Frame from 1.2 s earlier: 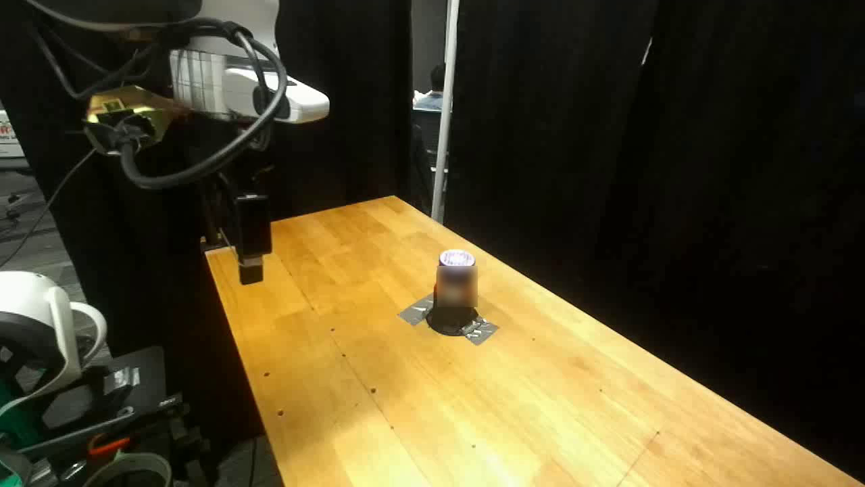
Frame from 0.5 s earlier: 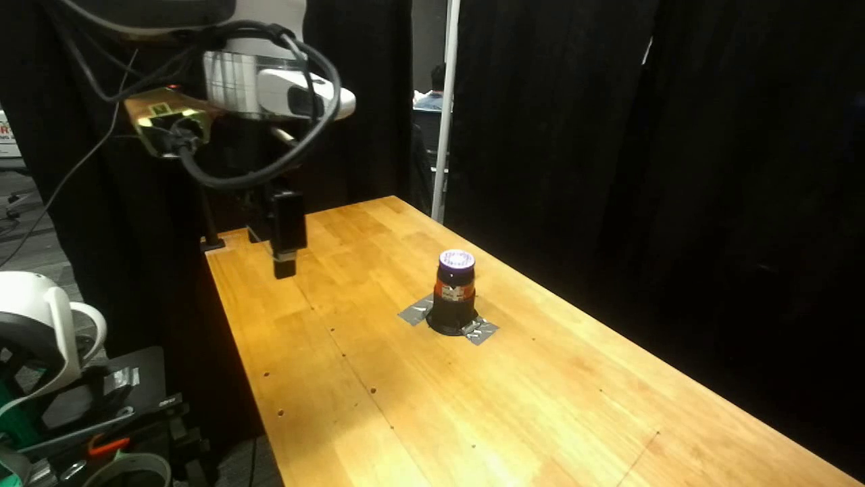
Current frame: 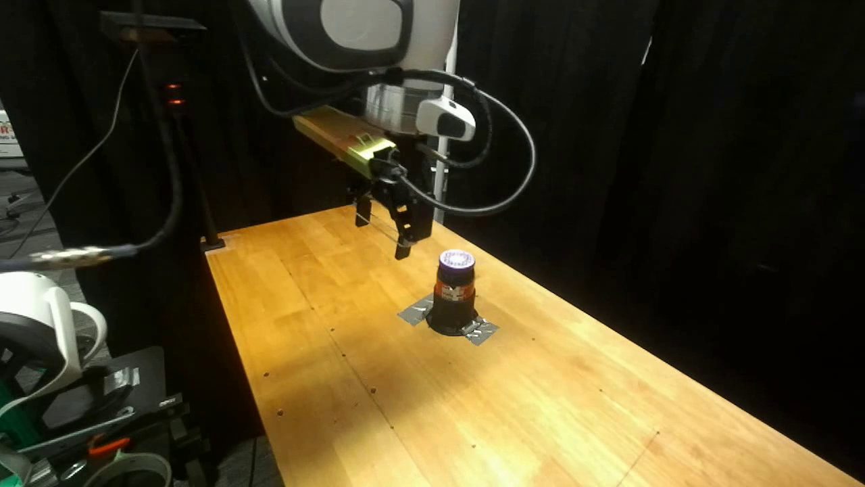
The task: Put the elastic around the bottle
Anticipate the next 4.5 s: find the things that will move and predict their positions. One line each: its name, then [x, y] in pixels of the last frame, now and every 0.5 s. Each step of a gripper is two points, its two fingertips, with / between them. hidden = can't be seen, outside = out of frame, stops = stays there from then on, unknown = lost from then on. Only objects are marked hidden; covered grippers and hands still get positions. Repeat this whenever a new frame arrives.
thin elastic band: [383, 231] [430, 239] [456, 247] [452, 257] [447, 267] [440, 269] [435, 269] [437, 273] [444, 275] [452, 276]
black robot gripper: [401, 256]/[361, 225] [449, 261]/[409, 233] [476, 267]/[435, 242] [471, 276]/[427, 253] [467, 285]/[420, 264] [462, 288]/[412, 268] [453, 288]/[406, 270] [438, 289]/[405, 277] [430, 281]/[409, 271] [426, 268]/[414, 258]

